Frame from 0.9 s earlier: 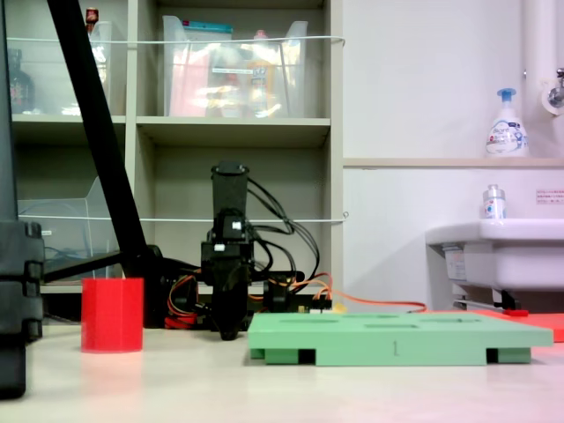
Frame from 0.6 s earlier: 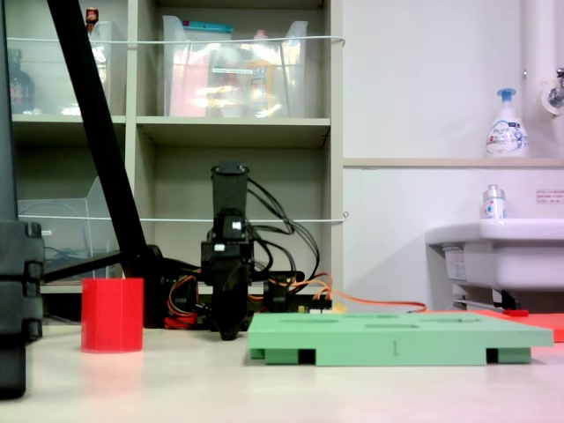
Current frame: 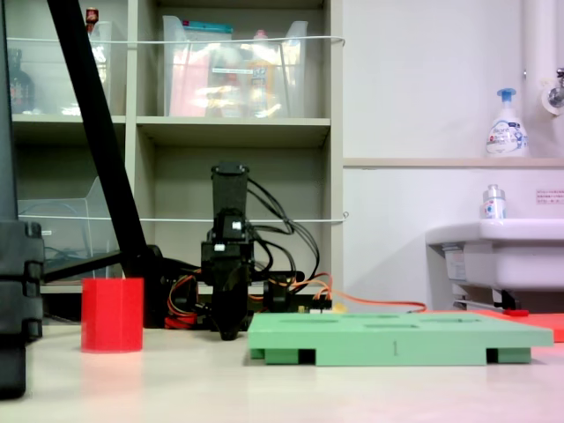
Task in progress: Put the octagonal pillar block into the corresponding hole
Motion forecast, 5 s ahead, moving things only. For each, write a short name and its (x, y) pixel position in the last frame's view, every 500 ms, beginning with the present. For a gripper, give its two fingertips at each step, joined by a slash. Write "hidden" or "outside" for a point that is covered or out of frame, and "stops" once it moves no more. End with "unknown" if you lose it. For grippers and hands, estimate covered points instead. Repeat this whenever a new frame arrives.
red octagonal pillar block: (112, 315) (112, 315) (112, 315) (112, 315) (112, 315) (112, 315) (113, 314) (116, 311) (136, 293) (219, 247) (292, 263)
black robot gripper: (228, 336)/(229, 338) (144, 316)/(192, 338) (141, 256)/(191, 269) (99, 234)/(178, 273) (68, 240)/(164, 287) (46, 269)/(156, 316) (52, 289)/(153, 322) (75, 295)/(153, 310) (108, 273)/(177, 288) (191, 231)/(260, 241) (264, 248)/(332, 256)

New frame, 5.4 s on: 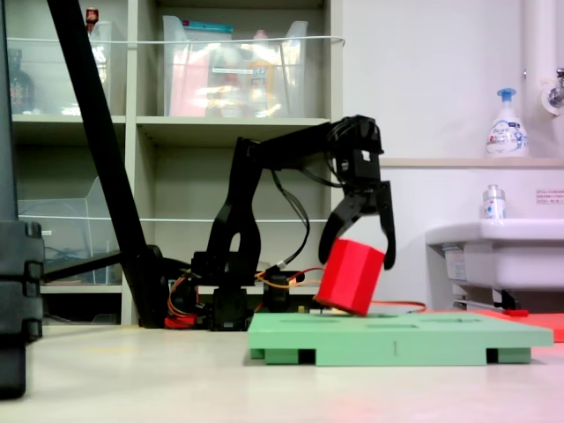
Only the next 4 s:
red octagonal pillar block: (350, 277) (376, 286) (376, 293) (375, 297) (374, 302) (373, 308) stops
black robot gripper: (323, 262)/(389, 268) (346, 275)/(412, 275) (347, 282)/(412, 286) (335, 268)/(416, 287) (330, 245)/(412, 271) (352, 182)/(378, 189) (275, 153)/(278, 154) (231, 298)/(233, 301) (227, 336)/(228, 338)

